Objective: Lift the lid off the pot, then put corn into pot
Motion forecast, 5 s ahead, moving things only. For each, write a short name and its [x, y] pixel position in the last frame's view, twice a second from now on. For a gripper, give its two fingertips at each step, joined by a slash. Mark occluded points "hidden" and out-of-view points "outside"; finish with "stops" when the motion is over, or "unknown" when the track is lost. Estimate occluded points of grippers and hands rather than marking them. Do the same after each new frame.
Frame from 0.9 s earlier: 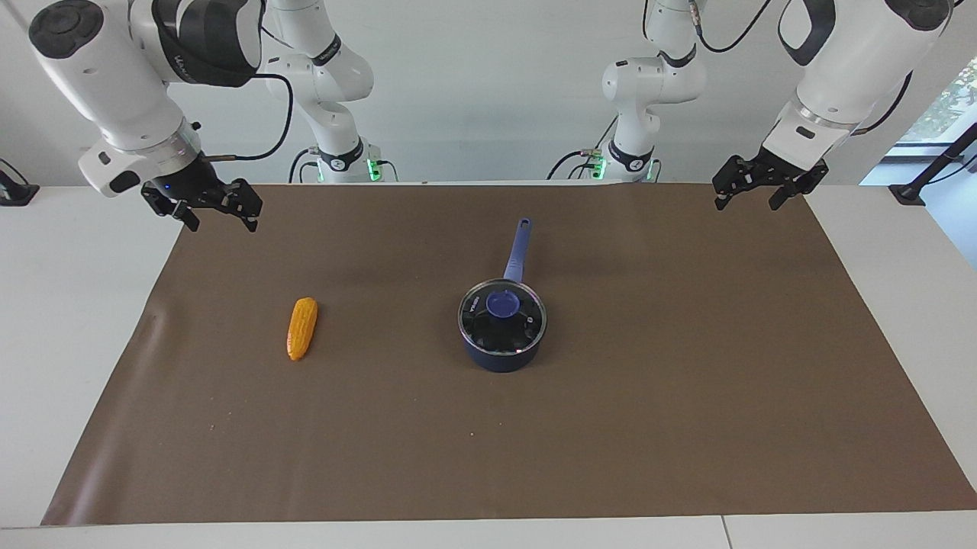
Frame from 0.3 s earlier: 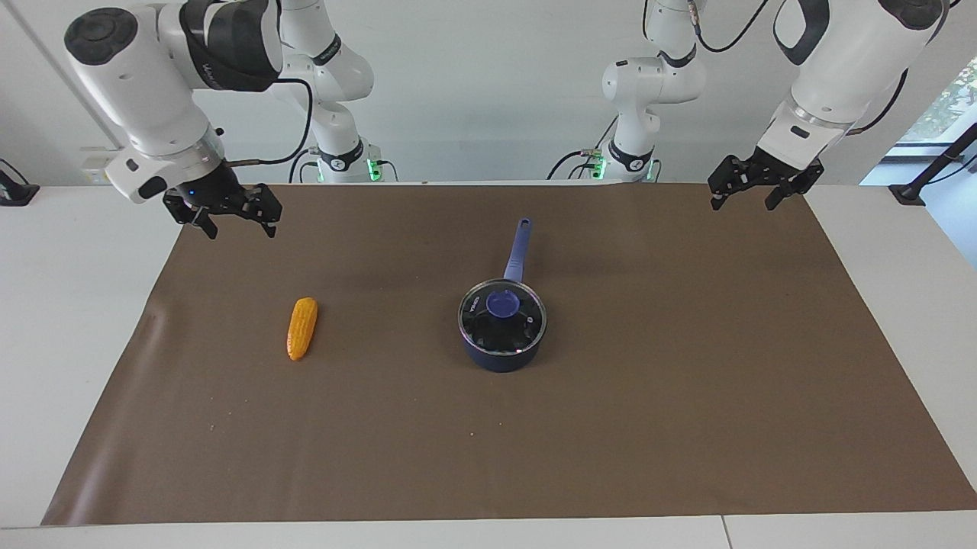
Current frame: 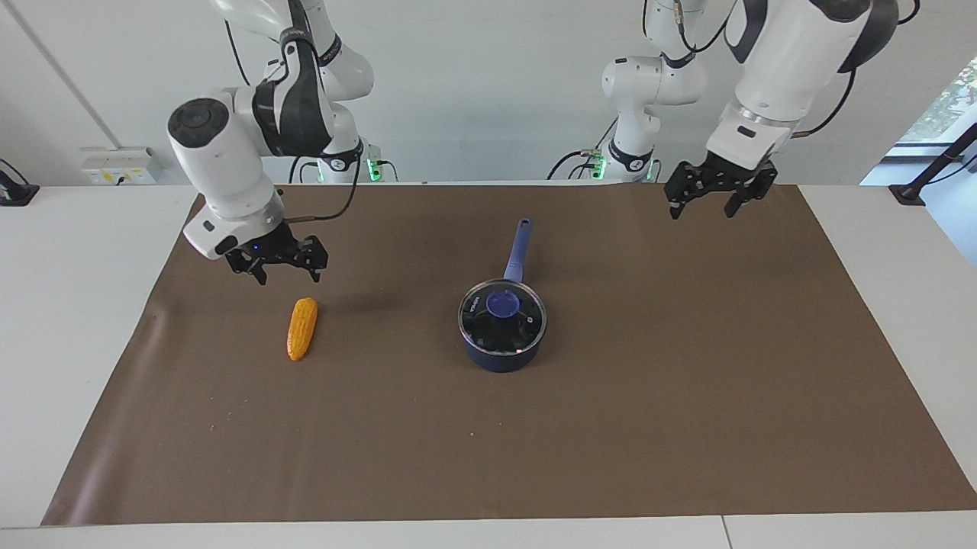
yellow corn cob: [302, 328] [302, 328] [302, 328] [304, 326] [296, 309] [262, 259] [269, 259] [291, 263] [436, 293] [494, 310] [501, 322]
glass lid with blue knob: [502, 316] [502, 316] [502, 316] [502, 316] [502, 316] [502, 316] [505, 314] [564, 291] [703, 309] [748, 319] [742, 322]
robot's left gripper: [679, 214]/[729, 212] [525, 279]/[573, 274] [491, 308]/[537, 303] [478, 307]/[524, 304] [480, 307]/[523, 305] [486, 308]/[518, 306] [490, 301]/[522, 299] [600, 267]/[635, 263] [744, 295]/[776, 293] [744, 315]/[772, 314] [734, 315]/[763, 314]
robot's right gripper: [264, 280]/[314, 278] [282, 308]/[326, 307] [282, 319]/[323, 318] [294, 322]/[316, 322] [288, 296]/[308, 295] [255, 242]/[277, 241] [260, 243]/[283, 243] [289, 256]/[311, 254] [450, 286]/[471, 284] [494, 315]/[513, 313] [486, 320]/[512, 317]

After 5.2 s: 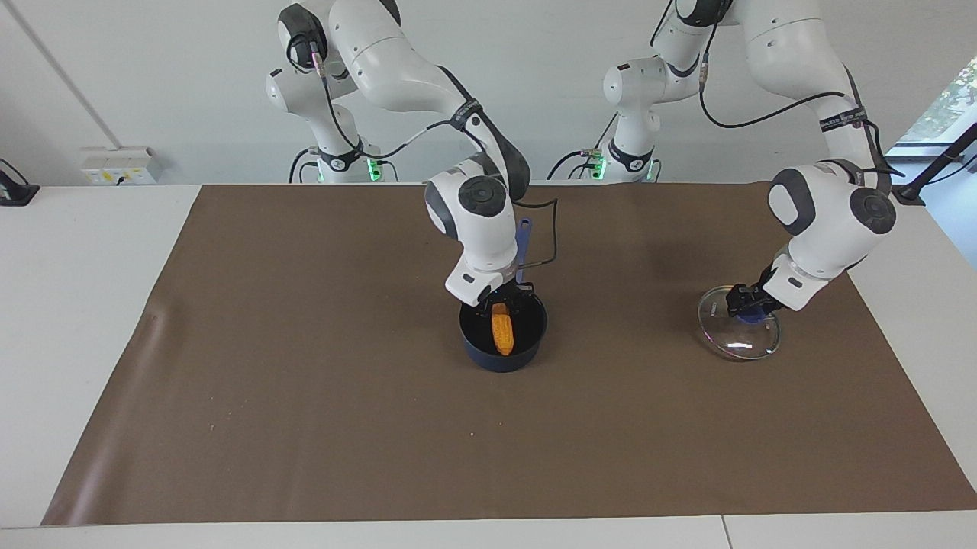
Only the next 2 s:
robot's left gripper: [734, 316]/[762, 315] [732, 319]/[761, 319] [734, 304]/[779, 305] [748, 234]/[799, 234] [729, 219]/[780, 221]
robot's right gripper: [476, 315]/[513, 312] [346, 277]/[400, 276] [239, 234]/[295, 236] [207, 228]/[263, 227] [214, 218]/[269, 216]

